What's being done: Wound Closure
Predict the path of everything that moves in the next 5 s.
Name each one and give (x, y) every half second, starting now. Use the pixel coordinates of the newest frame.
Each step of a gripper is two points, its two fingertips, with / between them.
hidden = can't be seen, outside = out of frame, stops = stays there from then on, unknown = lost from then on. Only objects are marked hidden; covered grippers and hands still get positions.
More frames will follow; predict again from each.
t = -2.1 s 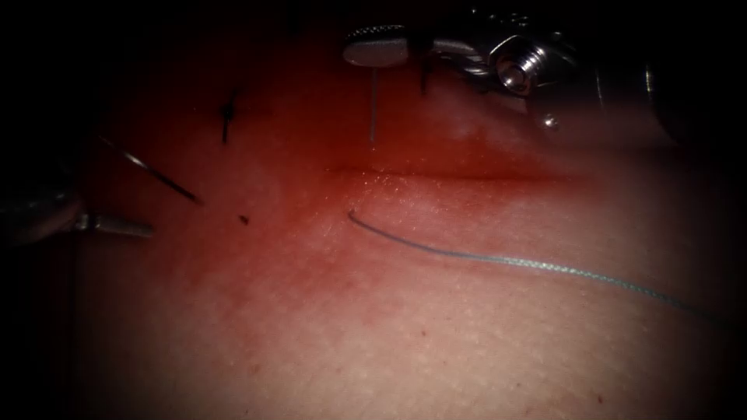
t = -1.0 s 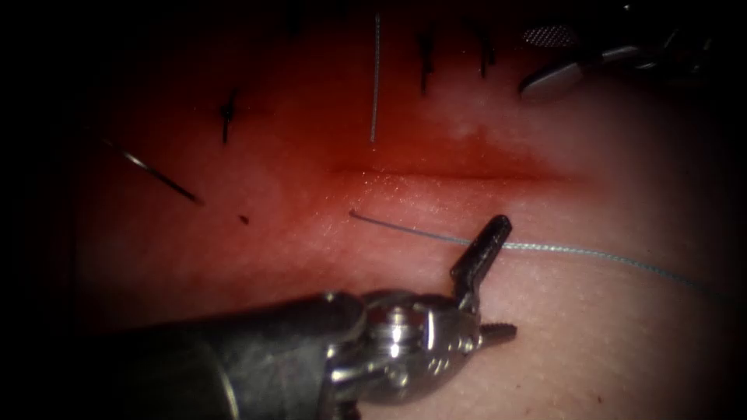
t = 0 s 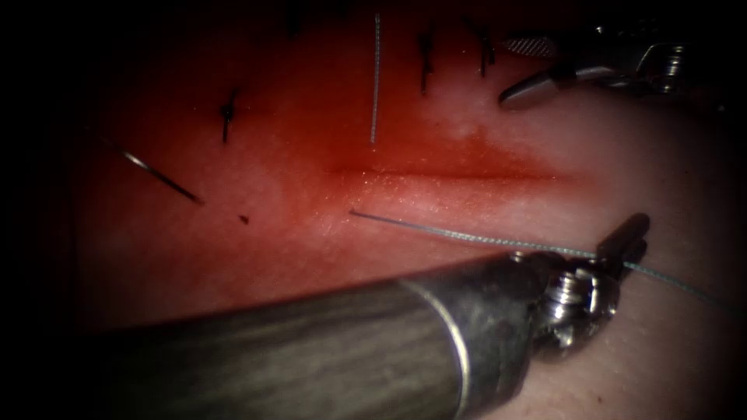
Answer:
teal suture thread: (467, 236) (417, 241) (367, 246) (326, 250) (322, 248) (340, 247) (364, 244) (389, 239) (385, 233) (383, 233) (331, 224)
left gripper: (644, 217)/(645, 244) (553, 250)/(553, 273) (463, 283)/(461, 303) (389, 310)/(386, 327) (383, 312)/(379, 331) (345, 299)/(342, 316) (358, 248)/(348, 321) (385, 189)/(368, 332) (475, 240)/(457, 330) (522, 288)/(506, 340) (389, 272)/(380, 306)
right gripper: (504, 45)/(500, 102) (418, 96)/(429, 162) (332, 147)/(359, 222) (255, 196)/(290, 268) (211, 235)/(223, 261) (256, 207)/(263, 223) (279, 166)/(284, 181) (290, 126)/(293, 140) (277, 107)/(281, 120) (276, 99)/(279, 111) (286, 111)/(290, 123)

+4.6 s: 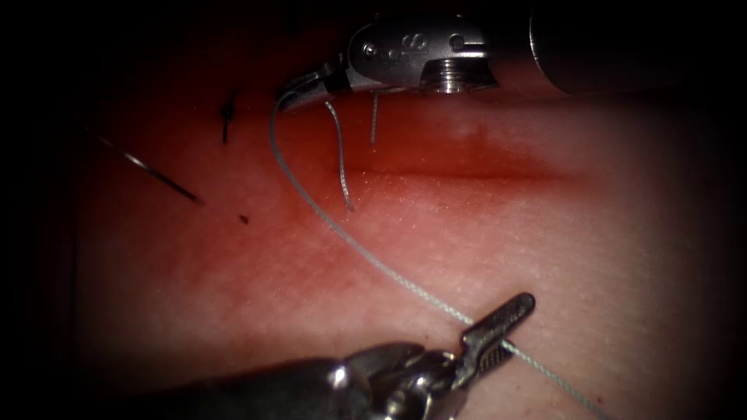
teal suture thread: (383, 233) (318, 221) (253, 209) (237, 198) (245, 187) (268, 181) (293, 176) (335, 189) (354, 202) (367, 218) (353, 225)
left gripper: (531, 297)/(516, 342) (354, 265)/(347, 298) (177, 233)/(177, 253) (138, 210)/(141, 228) (162, 205)/(166, 223) (197, 183)/(201, 201) (244, 153)/(245, 170) (317, 170)/(316, 184) (346, 209)/(344, 224) (356, 250)/(353, 264) (302, 217)/(300, 234)
right gripper: (275, 98)/(279, 110) (289, 114)/(293, 126) (303, 130)/(307, 143) (312, 111)/(347, 188) (376, 20)/(386, 94) (278, 83)/(280, 96) (249, 70)/(248, 86) (219, 70)/(217, 88) (195, 48)/(197, 107) (211, 44)/(210, 115) (227, 70)/(237, 141)

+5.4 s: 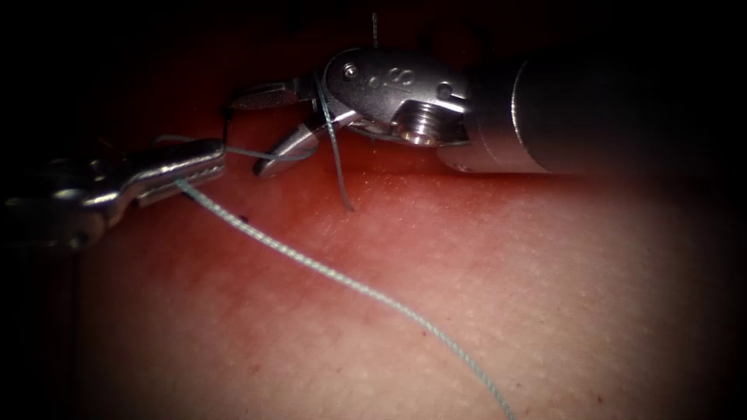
teal suture thread: (327, 222) (306, 187) (298, 181) (325, 191) (354, 199) (385, 203) (410, 218) (432, 218) (440, 209) (429, 201) (359, 188)
left gripper: (223, 145)/(224, 167) (207, 42)/(210, 57) (211, 18)/(215, 31) (226, 48)/(230, 61) (246, 82)/(251, 96) (287, 129)/(292, 147) (327, 174)/(331, 189) (355, 163)/(359, 176) (368, 142)/(372, 156) (360, 129)/(363, 144) (297, 62)/(301, 75)
right gripper: (230, 103)/(258, 173) (233, 145)/(272, 212) (226, 160)/(274, 224) (232, 107)/(269, 169) (238, 61)/(264, 116) (248, 39)/(260, 75) (295, 57)/(285, 99) (352, 72)/(328, 112) (376, 74)/(347, 108) (359, 71)/(345, 88) (338, 99)/(334, 107)

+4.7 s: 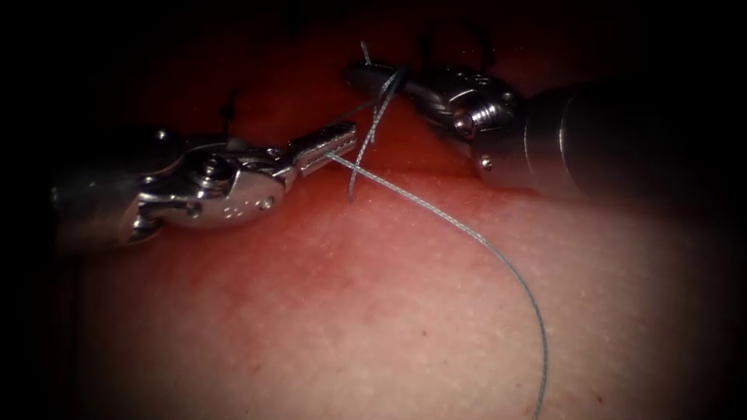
teal suture thread: (423, 198) (317, 181) (329, 179) (341, 177) (349, 175) (345, 176) (338, 179) (336, 183) (340, 186) (403, 194) (458, 197)
left gripper: (353, 126)/(356, 141) (260, 19)/(265, 30) outside outside outside outside outside outside outside outside outside
right gripper: (347, 70)/(343, 77) (333, 118)/(328, 127) (331, 149)/(325, 159) (329, 180)/(323, 191) (329, 205)/(322, 218) (329, 214)/(322, 228) (325, 234)/(317, 247) (322, 248)/(314, 261) (321, 255)/(313, 268) (323, 248)/(283, 309) (341, 225)/(300, 300)

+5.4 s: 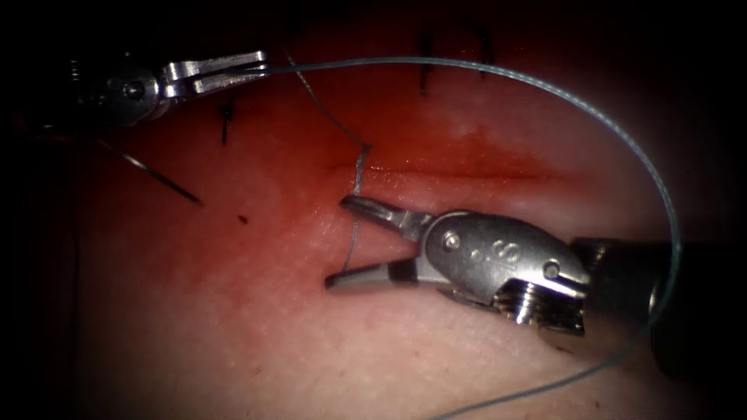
teal suture thread: (490, 192) (473, 192) (432, 239) (432, 228) (474, 209) (482, 204) (496, 206) (493, 217) (490, 228) (465, 236) (412, 247)
left gripper: (265, 56)/(267, 72) (267, 140)/(268, 156) (291, 208)/(291, 225) (286, 210)/(285, 228) (278, 174)/(277, 189) (292, 140)/(292, 154) (320, 127)/(320, 142) (311, 144)/(311, 159) (301, 161)/(301, 176) (290, 207)/(289, 223) outside
right gripper: (342, 202)/(326, 283) (300, 155)/(299, 168) (223, 124)/(222, 138) (226, 87)/(225, 102) (268, 105)/(271, 122) (303, 183)/(312, 198) (314, 243)/(338, 257) (311, 244)/(357, 264) (307, 245)/(377, 271) (325, 261)/(354, 272) (333, 256)/(346, 262)

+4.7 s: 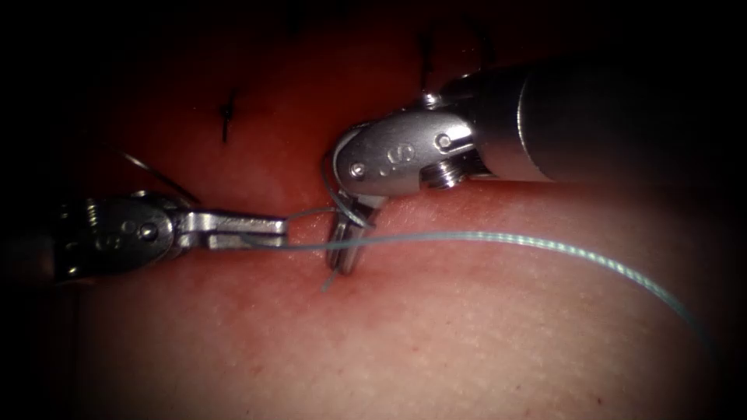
teal suture thread: (455, 239) (383, 252) (323, 261) (320, 254) (325, 252) (330, 251) (335, 251) (340, 251) (326, 247) (312, 243) (298, 239)
left gripper: (286, 225)/(285, 241) outside outside outside outside outside outside outside outside outside (364, 345)/(356, 370)
right gripper: (333, 267)/(345, 273) (334, 248)/(347, 254) (338, 224)/(351, 230) (351, 181)/(363, 187) (357, 153)/(368, 159) (362, 136)/(371, 144) (366, 127)/(373, 137) (370, 118)/(375, 129) (354, 108)/(360, 121) (339, 98)/(344, 112) (323, 87)/(329, 103)

